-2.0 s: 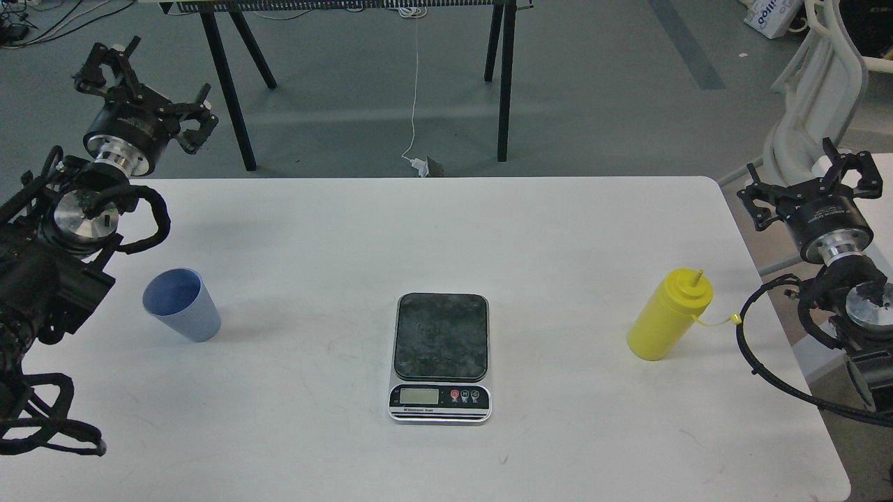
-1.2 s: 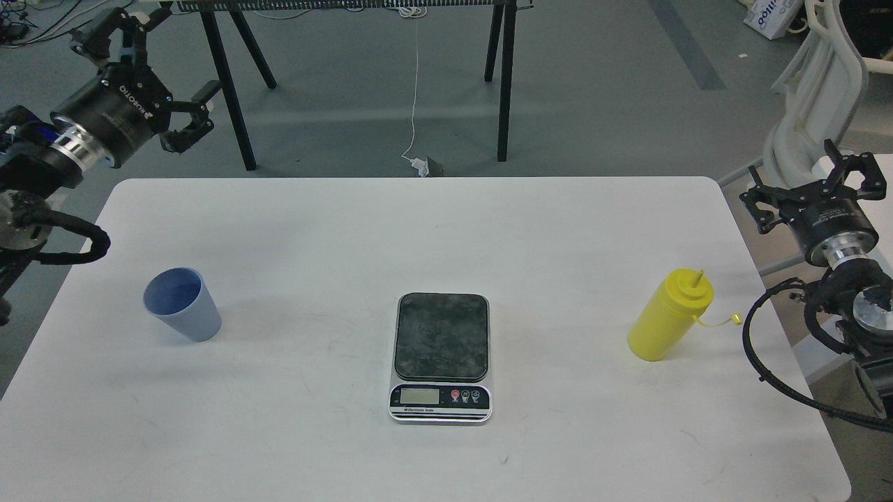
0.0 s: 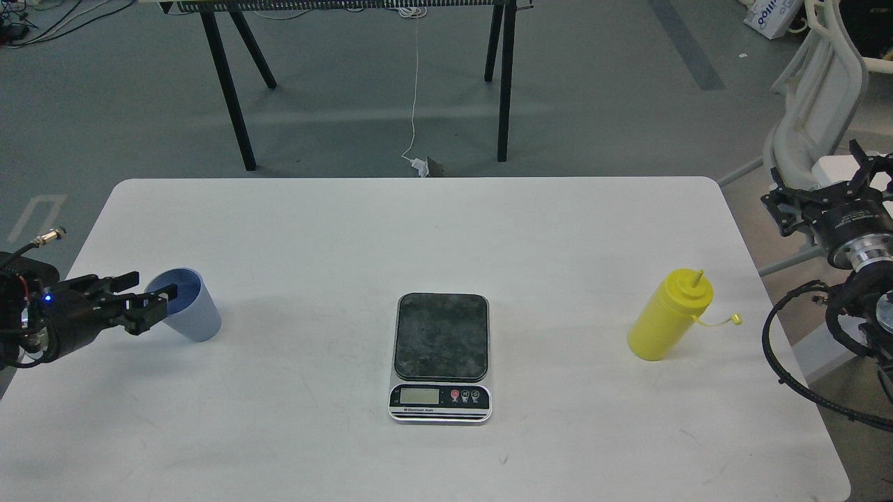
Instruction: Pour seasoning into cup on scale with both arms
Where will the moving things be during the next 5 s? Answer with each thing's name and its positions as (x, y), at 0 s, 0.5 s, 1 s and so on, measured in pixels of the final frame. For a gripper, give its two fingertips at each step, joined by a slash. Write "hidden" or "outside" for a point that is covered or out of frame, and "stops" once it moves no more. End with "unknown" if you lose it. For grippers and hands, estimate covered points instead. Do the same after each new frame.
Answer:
blue plastic cup: (183, 305) (190, 307) (275, 307) (360, 307) (425, 313) (442, 316) stops
robot's left gripper: (177, 291)/(150, 281) (173, 291)/(171, 290) (216, 208)/(214, 207) (388, 248)/(387, 246) (426, 294)/(423, 290) (447, 306)/(435, 286) (455, 254)/(421, 224) outside/(367, 55) outside/(270, 14) outside/(256, 36) outside/(224, 37)
robot's right gripper: (855, 144)/(781, 168) (857, 145)/(783, 169) (878, 144)/(802, 168) outside/(845, 178) outside/(855, 184) outside/(858, 183) outside/(874, 188) (887, 273)/(813, 301) (761, 360)/(698, 384) (708, 345)/(648, 364) (710, 323)/(650, 340)

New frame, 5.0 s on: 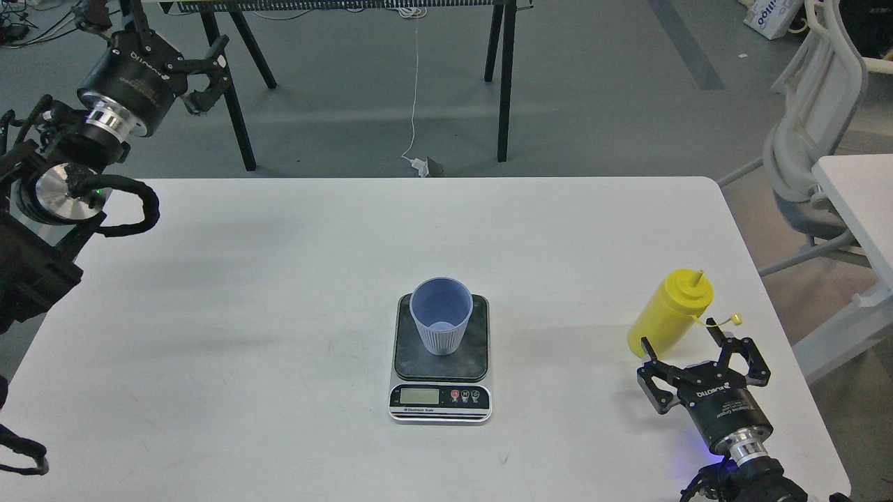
yellow squeeze bottle: (670, 315) (668, 312) (666, 290) (679, 218) (576, 132) (486, 120) (439, 179) (419, 204) (464, 168) (581, 120) (669, 166)
robot's left gripper: outside/(224, 38) outside/(207, 58) outside/(200, 57) outside/(185, 41) (122, 6)/(190, 62) (135, 62)/(204, 103) (137, 67)/(205, 107) (125, 69)/(193, 109) (122, 69)/(191, 108) (132, 67)/(201, 108) (133, 66)/(201, 106)
robot's right gripper: (710, 322)/(650, 339) (688, 301)/(631, 315) (662, 278)/(635, 285) (695, 174)/(670, 186) (530, 75)/(520, 101) (432, 106)/(443, 117) (394, 184)/(408, 180) (392, 216)/(405, 205) (419, 182)/(433, 179) (560, 82)/(557, 105) (678, 131)/(657, 146)

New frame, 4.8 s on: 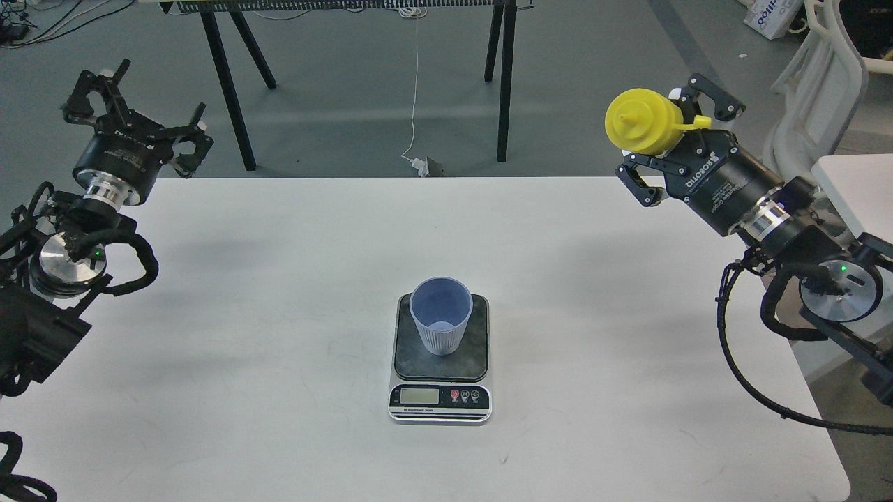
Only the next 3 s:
yellow squeeze bottle: (650, 123) (699, 237) (664, 301) (660, 325) (657, 336) (668, 348) (668, 349)
robot's right gripper: (646, 96)/(628, 116) (697, 205)/(674, 214) (659, 278)/(637, 283) (661, 306)/(631, 312) (670, 310)/(627, 319) (714, 360)/(655, 374) (794, 385)/(731, 408)

